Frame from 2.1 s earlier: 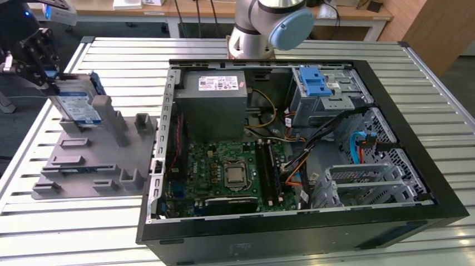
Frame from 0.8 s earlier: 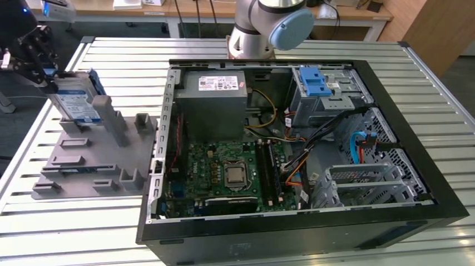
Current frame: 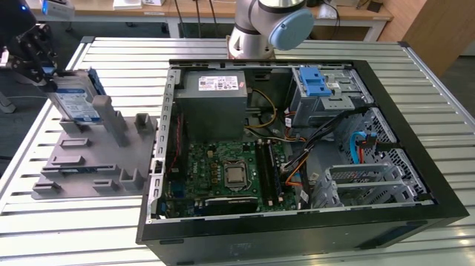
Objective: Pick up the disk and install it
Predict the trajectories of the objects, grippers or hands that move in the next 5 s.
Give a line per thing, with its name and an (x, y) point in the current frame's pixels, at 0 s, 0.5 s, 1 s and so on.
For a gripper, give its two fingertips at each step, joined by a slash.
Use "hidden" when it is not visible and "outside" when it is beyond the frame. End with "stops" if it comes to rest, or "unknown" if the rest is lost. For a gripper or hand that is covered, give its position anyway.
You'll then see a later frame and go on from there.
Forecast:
hard disk in blue caddy: (79, 97) (79, 96) (78, 96) (78, 95) (77, 94) (77, 93) (76, 92) (76, 91) stops
gripper: (56, 82)/(51, 92) (56, 82)/(50, 91) (55, 81)/(50, 90) (55, 80)/(49, 89) (54, 79)/(49, 88) (54, 78)/(48, 87) (53, 77)/(47, 86) (52, 76)/(47, 85) stops

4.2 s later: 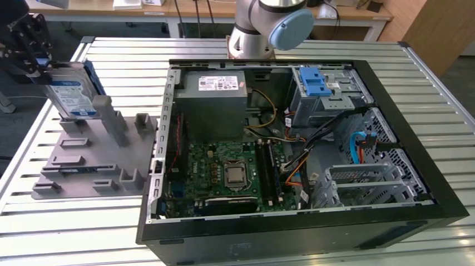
hard disk in blue caddy: (75, 90) (74, 89) (73, 89) (73, 88) (72, 87) (72, 86) (71, 85) (71, 84) stops
gripper: (51, 75)/(46, 84) (51, 74)/(45, 83) (50, 73)/(44, 82) (50, 72)/(44, 81) (49, 71)/(43, 80) (48, 70)/(42, 79) (48, 69)/(42, 78) (47, 68)/(41, 77) (46, 67)/(40, 76) stops

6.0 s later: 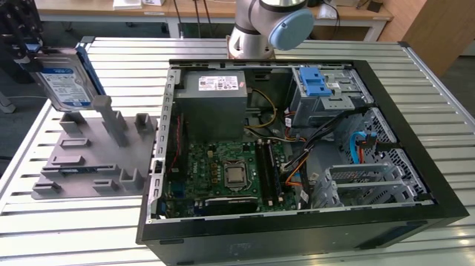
hard disk in blue caddy: (68, 79) (67, 78) (66, 77) (65, 76) (65, 75) (64, 74) (64, 73) (63, 72) (62, 71) stops
gripper: (43, 62)/(36, 71) (42, 61)/(36, 70) (41, 60)/(35, 69) (41, 59)/(34, 68) (40, 57)/(33, 66) (39, 56)/(32, 65) (38, 55)/(31, 64) (38, 54)/(31, 63) (37, 53)/(30, 62) stops

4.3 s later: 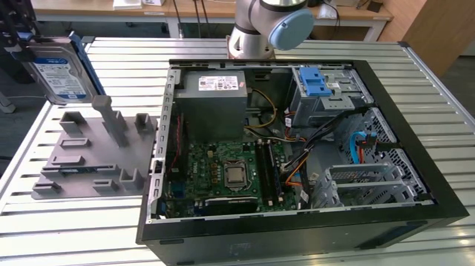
hard disk in blue caddy: (62, 69) (61, 68) (60, 67) (59, 66) (59, 65) (58, 64) (57, 63) (57, 61) (56, 60) stops
gripper: (36, 52)/(29, 61) (35, 51)/(28, 60) (35, 50)/(27, 59) (34, 48)/(27, 57) (33, 47)/(25, 56) (32, 46)/(24, 55) (31, 44)/(24, 53) (30, 43)/(23, 52) (29, 42)/(22, 51) (28, 40)/(20, 49) (27, 38)/(19, 47)

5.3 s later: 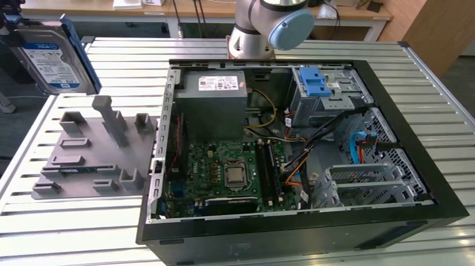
hard disk in blue caddy: (53, 56) (53, 55) (52, 53) (51, 52) (50, 50) (49, 49) (48, 47) (48, 45) (46, 44) (46, 42) (45, 40)
gripper: (26, 37)/(18, 46) (25, 36)/(17, 45) (24, 34)/(16, 43) (23, 32)/(15, 41) (22, 30)/(13, 39) (20, 28)/(12, 37) (19, 26)/(10, 35) (17, 24)/(9, 33) (16, 22)/(7, 30) (14, 19)/(6, 28) (13, 17)/(4, 26)

